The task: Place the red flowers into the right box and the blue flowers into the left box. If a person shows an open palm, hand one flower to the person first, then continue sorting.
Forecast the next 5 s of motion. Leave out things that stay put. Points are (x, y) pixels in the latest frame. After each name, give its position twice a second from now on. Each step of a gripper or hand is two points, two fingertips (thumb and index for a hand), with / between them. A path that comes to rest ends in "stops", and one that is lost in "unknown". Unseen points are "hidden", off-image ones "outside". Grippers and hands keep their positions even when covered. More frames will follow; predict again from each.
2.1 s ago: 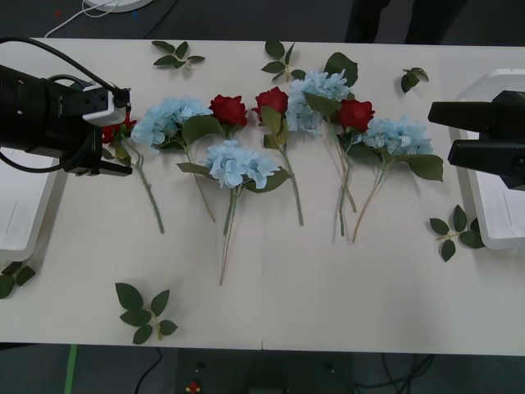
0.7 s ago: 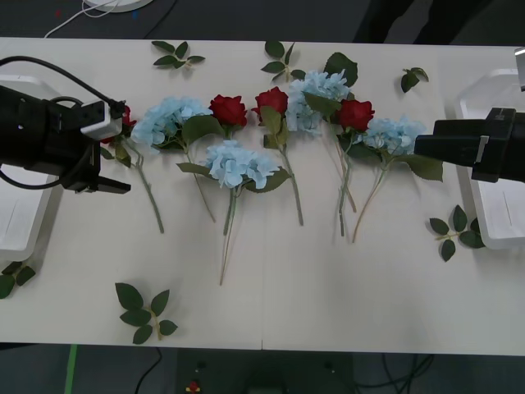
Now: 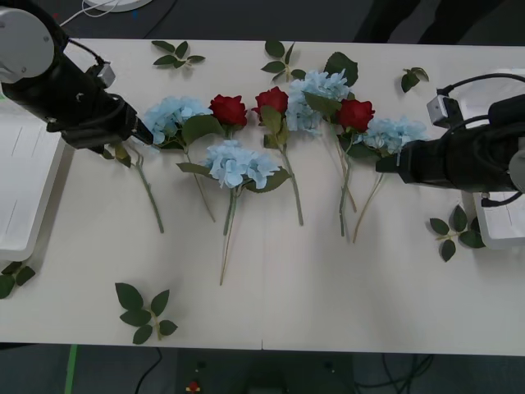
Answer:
red rose: (130, 158) (130, 158) (130, 158) (133, 156) (139, 153) (142, 134) (140, 93) (141, 78) stops
blue hydrangea: (393, 161) (393, 161) (393, 161) (390, 160) (386, 158) (383, 157) (391, 120) (410, 64) (387, 20) (359, 3) hidden
human hand: outside outside outside outside outside (234, 44)/(253, 101) (247, 42)/(267, 99) (252, 41)/(271, 96) (315, 42)/(318, 92) (355, 32)/(350, 76) outside
robot's left gripper: (149, 141)/(106, 149) (160, 157)/(125, 176) (167, 163)/(133, 182) (158, 160)/(137, 170) (156, 167)/(156, 167) (154, 156)/(154, 156) (145, 95)/(145, 96) stops
robot's right gripper: (380, 166)/(420, 172) (383, 163)/(426, 173) (365, 166)/(404, 174) (372, 161)/(391, 165) (380, 162)/(380, 162) (379, 160)/(379, 160) (369, 135)/(369, 135) (415, 58)/(415, 58) outside outside outside

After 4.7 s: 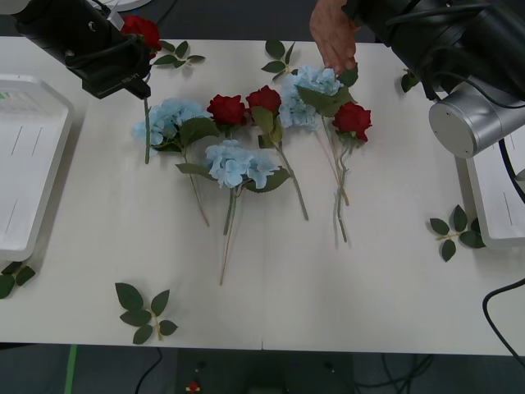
red rose: (143, 78) (143, 78) (143, 78) (144, 58) (164, 23) (223, 20) (296, 37) (366, 51) (365, 49) (364, 48) (385, 43)
robot's left gripper: (147, 93)/(147, 93) (147, 93)/(147, 93) (147, 93)/(147, 93) (149, 86)/(149, 86) outside (234, 7)/(234, 7) (304, 60)/(304, 60) (375, 66)/(375, 66) (373, 65)/(373, 65) (372, 64)/(372, 64) (382, 70)/(363, 58)
robot's right gripper: outside outside outside (341, 15)/(390, 5) (397, 49)/(438, 38) (400, 85)/(418, 60) (394, 104)/(411, 67) (343, 138)/(362, 109) (344, 130)/(351, 119) (347, 125)/(348, 124) (347, 124)/(347, 124)

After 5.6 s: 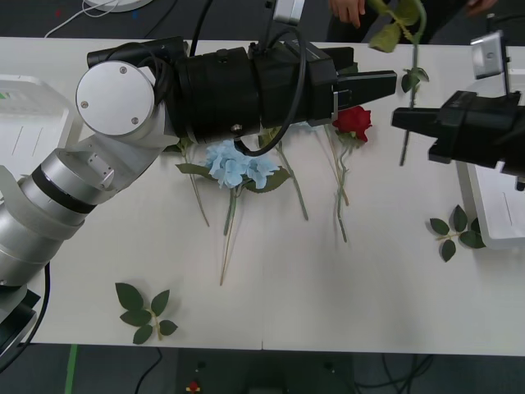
red rose: (409, 37) hidden hidden hidden (493, 7) (449, 10) hidden hidden hidden hidden hidden
human hand: (363, 12)/(357, 27) outside (360, 98)/(373, 146) (362, 89)/(376, 138) (464, 45)/(468, 75) (443, 39)/(440, 79) (463, 6)/(448, 10) outside outside outside outside
robot's left gripper: (392, 76)/(355, 53) (390, 72)/(354, 53) (316, 50)/(291, 35) (216, 13)/(187, 41) (190, 34)/(149, 67) (190, 33)/(149, 67) (190, 33)/(149, 67) (190, 33)/(149, 67) (181, 43)/(136, 79) (194, 112)/(154, 147) (192, 146)/(157, 175)
robot's right gripper: (390, 114)/(390, 114) outside outside outside (474, 26)/(474, 25) (432, 31)/(433, 31) (412, 42)/(450, 20) (400, 57)/(441, 36) (401, 109)/(434, 100) (382, 129)/(421, 144) (347, 134)/(388, 149)

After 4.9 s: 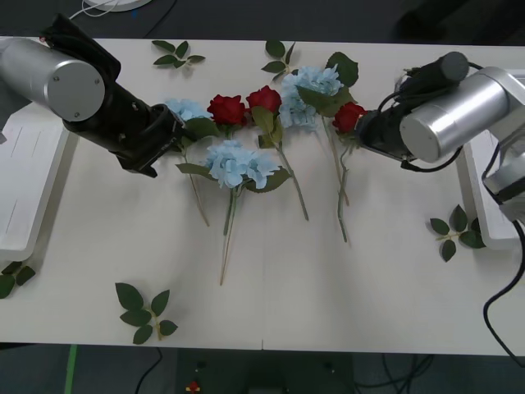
red rose: (348, 158) (348, 158) (345, 157) (345, 157) (344, 158) (367, 143) (463, 119) hidden hidden (522, 120) (523, 123)
blue hydrangea: (177, 144) (177, 144) (177, 144) (177, 144) (177, 144) (177, 144) (177, 144) (174, 146) (149, 88) (104, 43) (2, 34)
robot's left gripper: (193, 141)/(158, 171) (181, 152)/(144, 175) (187, 152)/(150, 171) (204, 165)/(166, 179) (196, 171)/(156, 181) (208, 173)/(169, 182) (193, 173)/(175, 176) (182, 173)/(182, 173) (167, 136)/(167, 136) (126, 59)/(126, 59) outside
robot's right gripper: (351, 134)/(392, 149) (342, 139)/(382, 151) (334, 149)/(373, 158) (337, 146)/(355, 150) (344, 146)/(345, 146) (345, 126)/(345, 126) (455, 105)/(455, 105) outside outside outside outside

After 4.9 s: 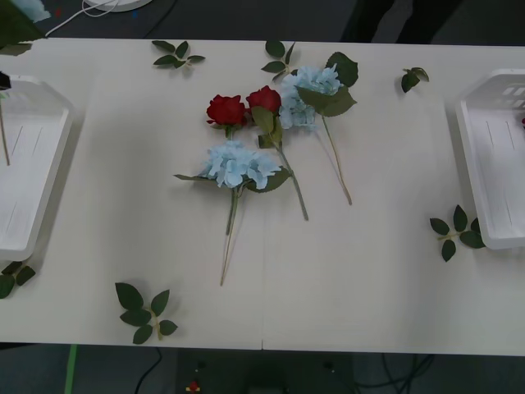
blue hydrangea: (2, 51) hidden hidden hidden hidden (3, 158) stops
blue hydrangea: (318, 116) (318, 116) (318, 116) (318, 116) (318, 116) (317, 116) (314, 118) (313, 117) (311, 85) (304, 64) (302, 46)
robot's left gripper: (4, 84)/(4, 84) outside outside outside outside outside (34, 42)/outside (138, 57)/(93, 76) (162, 62)/(116, 81) (169, 65)/(123, 83) (186, 88)/(140, 98)
robot's right gripper: outside (473, 103)/outside (373, 119)/(416, 102) (318, 129)/(354, 113) (316, 135)/(351, 122) (307, 136)/(339, 124) (322, 131)/(323, 131) (322, 129)/(322, 129) (314, 102)/(315, 102) (318, 82)/(318, 82) (293, 70)/(293, 70)

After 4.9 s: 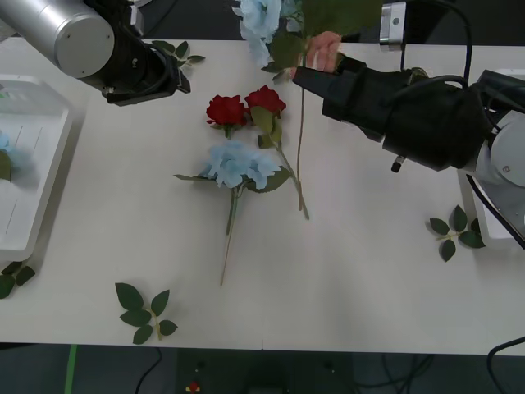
blue hydrangea: (299, 51) (313, 25) (373, 8) (371, 6) (369, 4) (367, 3) hidden hidden hidden hidden hidden
human hand: (277, 29)/(292, 76) (262, 20)/(270, 70) (267, 16)/(277, 66) (305, 14)/(309, 46) (344, 11)/(340, 27) (367, 10)/(359, 16) outside outside outside outside outside
robot's left gripper: (184, 87)/(138, 97) (187, 88)/(141, 98) (188, 87)/(142, 97) (188, 87)/(142, 97) (188, 87)/(142, 97) (188, 87)/(142, 97) (191, 88)/(145, 98) (208, 106)/(164, 112) (226, 122)/(184, 124) (245, 137)/(205, 139) (246, 145)/(207, 140)
robot's right gripper: (297, 72)/(297, 72) (312, 42)/(312, 42) outside outside outside outside (338, 19)/(377, 4) (336, 110)/(370, 105) (318, 123)/(358, 117) (284, 129)/(324, 128) (281, 129)/(321, 128)

